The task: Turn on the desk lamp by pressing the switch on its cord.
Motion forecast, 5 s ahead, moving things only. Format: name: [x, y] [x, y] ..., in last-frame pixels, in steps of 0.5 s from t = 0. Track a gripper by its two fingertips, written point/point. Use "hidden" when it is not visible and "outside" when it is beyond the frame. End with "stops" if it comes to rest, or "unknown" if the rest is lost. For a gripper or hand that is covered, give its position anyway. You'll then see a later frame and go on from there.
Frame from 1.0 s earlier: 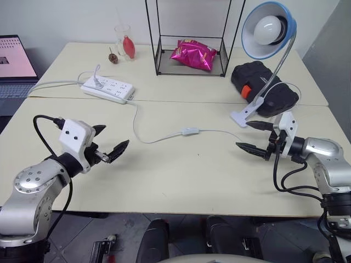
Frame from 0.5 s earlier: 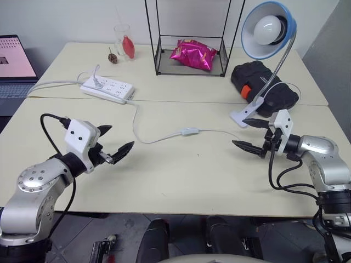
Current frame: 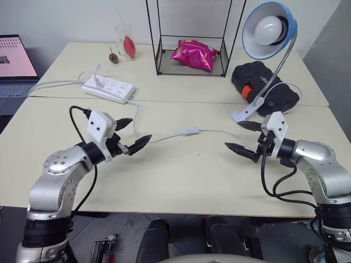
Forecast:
white inline cord switch: [190, 131] [190, 131] [191, 131] [192, 132] [194, 131] [195, 129] [196, 127] [196, 126] [196, 125] stops
left gripper: [133, 119]/[152, 135] [167, 123]/[180, 134] [181, 125]/[192, 134] [185, 130]/[192, 136] [186, 130]/[193, 136] [187, 128]/[194, 135] [188, 126]/[195, 134] [189, 126]/[195, 134] stops
right gripper: [236, 123]/[224, 143] [233, 131]/[219, 151] [235, 137]/[220, 158] [235, 139]/[220, 159] [226, 135]/[215, 152] [211, 128]/[206, 141] [197, 121]/[198, 129] [193, 120]/[195, 127] [193, 123]/[195, 128] stops

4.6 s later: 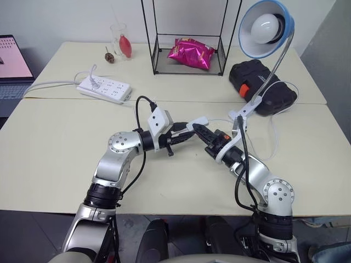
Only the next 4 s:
white inline cord switch: [197, 124] [198, 124] [198, 124] [199, 124] [199, 124] [199, 124] [197, 131] [196, 140] [196, 139]
left gripper: [190, 124]/[195, 132] [190, 124]/[196, 132] [191, 124]/[197, 132] [191, 124]/[197, 132] [191, 123]/[197, 132] [191, 124]/[197, 132] [190, 129]/[196, 138] [189, 137]/[195, 148] [180, 125]/[190, 144]
right gripper: [193, 124]/[194, 129] [194, 123]/[195, 128] [195, 122]/[196, 127] [195, 121]/[197, 127] [195, 123]/[196, 128] [202, 132]/[197, 139] [222, 138]/[208, 152] [241, 124]/[229, 149] [242, 124]/[234, 150]

